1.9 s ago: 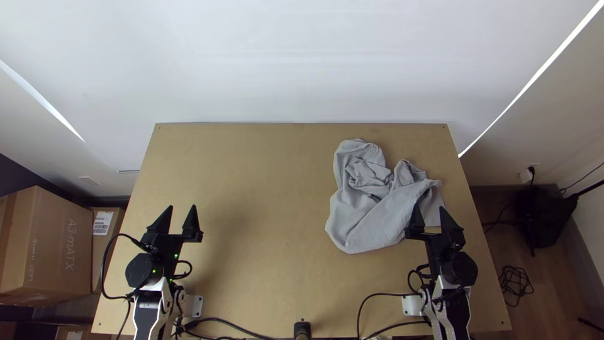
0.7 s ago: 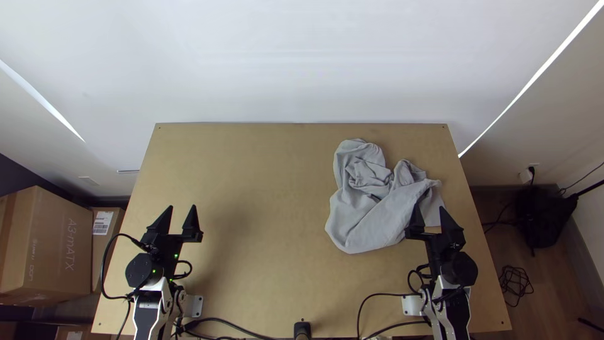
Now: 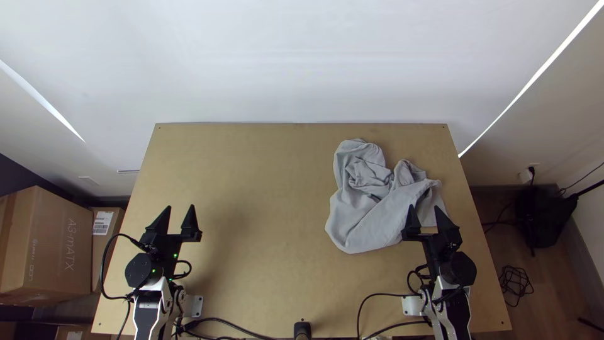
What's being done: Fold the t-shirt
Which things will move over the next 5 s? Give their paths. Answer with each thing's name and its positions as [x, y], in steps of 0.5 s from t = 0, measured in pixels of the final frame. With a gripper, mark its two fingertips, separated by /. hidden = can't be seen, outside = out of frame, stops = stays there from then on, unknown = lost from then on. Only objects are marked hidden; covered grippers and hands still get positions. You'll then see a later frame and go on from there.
robot's left gripper: [173, 206]/[199, 206] [169, 203]/[195, 203] [156, 170]/[185, 172] [182, 132]/[212, 134] [238, 130]/[266, 134] [291, 143]/[316, 142] [330, 169]/[354, 172] [347, 178]/[369, 182] [353, 186]/[374, 192] [349, 174]/[371, 177] [334, 167]/[359, 171]
robot's right gripper: [409, 204]/[436, 205] [415, 199]/[444, 198] [432, 167]/[467, 163] [433, 126]/[470, 123] [426, 130]/[457, 135] [438, 146]/[462, 161] [441, 165]/[459, 185] [449, 168]/[466, 189] [449, 170]/[466, 191] [446, 168]/[462, 189] [415, 163]/[432, 182]

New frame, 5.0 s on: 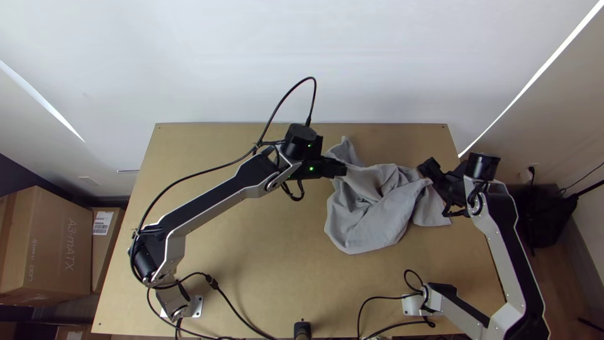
grey t-shirt: [377, 199] [371, 201] [359, 204] [350, 205] [345, 208] [345, 208] [342, 207] [327, 185] [320, 178] stops
robot's left gripper: [334, 167]/[359, 171] [308, 180]/[331, 183] [277, 207]/[299, 210] [270, 225]/[290, 231] [265, 231]/[286, 238] [265, 230]/[285, 237] [257, 219]/[277, 224] [241, 179]/[263, 181] [242, 188]/[264, 190] [242, 192]/[264, 195] [247, 205]/[268, 209]
robot's right gripper: [415, 163]/[432, 182] [402, 159]/[419, 178] [399, 161]/[416, 179] [364, 142]/[387, 151] [329, 155]/[352, 158] [318, 173]/[341, 174] [310, 174]/[333, 171] [309, 113]/[335, 115] [296, 119]/[321, 121] [314, 123]/[336, 128] [303, 112]/[324, 118]

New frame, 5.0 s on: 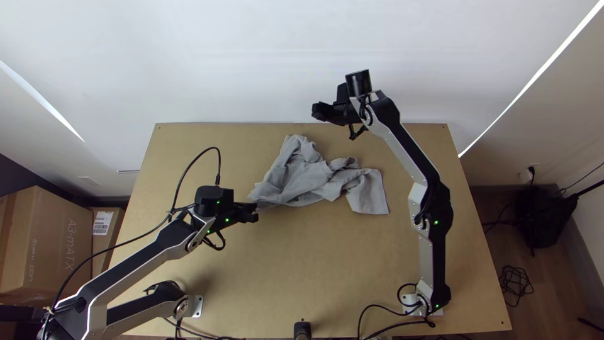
grey t-shirt: [318, 179] [318, 179] [318, 179] [318, 179] [318, 179] [317, 179] [319, 174] [331, 171] [339, 172] stops
robot's left gripper: [247, 205]/[268, 209] [247, 206]/[268, 210] [246, 205]/[267, 208] [245, 204]/[266, 207] [245, 204]/[266, 207] [244, 202]/[265, 205] [244, 196]/[264, 200] [250, 194]/[271, 197] [264, 168]/[285, 170] [275, 148]/[294, 144] [290, 153]/[308, 148]
robot's right gripper: [303, 112]/[324, 118] [275, 146]/[295, 145] [279, 156]/[299, 153] [278, 166]/[298, 163] [277, 172]/[296, 169] [277, 171]/[297, 167] [300, 130]/[322, 130] [363, 106]/[384, 115] [410, 118]/[429, 131] [410, 136]/[428, 149] [405, 145]/[424, 157]

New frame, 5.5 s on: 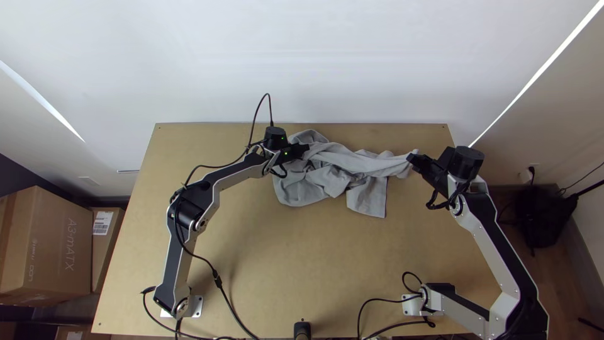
grey t-shirt: [338, 173] [335, 163] [326, 159] [314, 158] [306, 177] [298, 195] [296, 202] [294, 135] [287, 186] [289, 235] [297, 240]
robot's left gripper: [298, 151]/[315, 147] [278, 121]/[297, 113] [253, 111]/[273, 106] [169, 112]/[185, 108] [113, 127]/[126, 127] [175, 142]/[193, 135] [208, 155]/[226, 147] [156, 81]/[178, 74] [54, 115]/[68, 126] [140, 158]/[158, 163] [212, 179]/[230, 176]
robot's right gripper: [403, 147]/[422, 159] [411, 131]/[431, 144] [437, 116]/[456, 129] [481, 113]/[500, 121] [516, 120]/[531, 121] [431, 114]/[449, 123] [391, 125]/[410, 135] [431, 61]/[451, 72] [559, 127]/[568, 120] [476, 134]/[492, 135] [384, 151]/[402, 159]

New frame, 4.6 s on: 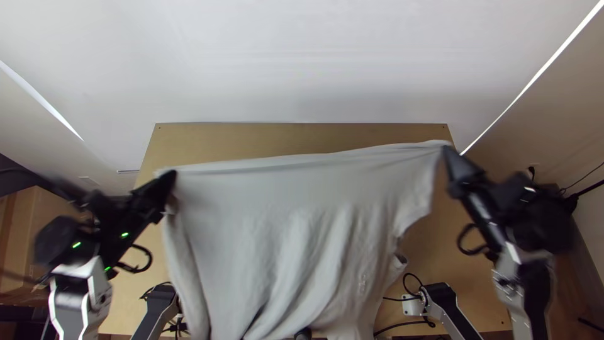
grey t-shirt: [293, 244] [299, 239] [301, 217] [301, 197] stops
robot's left gripper: [169, 169]/[186, 170] [216, 176]/[234, 172] [228, 148]/[245, 143] [235, 130]/[252, 125] [222, 118]/[238, 109] [184, 115]/[199, 103] [169, 142]/[185, 131] [166, 152]/[182, 141] [168, 162]/[184, 151] [163, 213]/[185, 215] [182, 235]/[196, 245]
robot's right gripper: [435, 140]/[454, 144] [380, 147]/[398, 155] [372, 130]/[389, 141] [374, 118]/[389, 129] [385, 124]/[401, 139] [409, 159]/[429, 176] [385, 219]/[407, 231] [371, 234]/[392, 244] [363, 237]/[384, 246] [359, 234]/[380, 242] [358, 233]/[378, 241]

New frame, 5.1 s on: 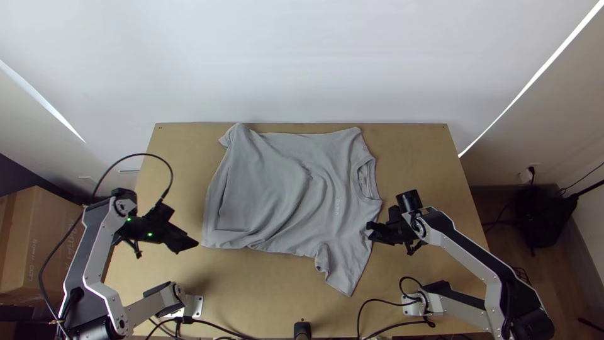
grey t-shirt: [298, 197] [298, 197] [298, 197] [299, 197] [302, 188] [301, 168] [294, 132] [294, 104] [305, 98] [308, 148] [308, 211]
robot's left gripper: [187, 234]/[201, 246] [198, 232]/[210, 245] [202, 236]/[214, 248] [204, 238]/[217, 250] [199, 215]/[216, 221] [192, 176]/[212, 175] [165, 112]/[191, 110] [136, 55]/[167, 51] [33, 32]/[78, 26] outside/[47, 116] [169, 182]/[194, 181]
robot's right gripper: [358, 234]/[378, 241] [359, 234]/[380, 241] [360, 233]/[380, 241] [361, 233]/[381, 241] [375, 225]/[396, 235] [390, 175]/[411, 182] [403, 100]/[426, 107] [420, 33]/[447, 41] [528, 20]/[563, 28] [574, 122]/[601, 117] [400, 160]/[424, 162]

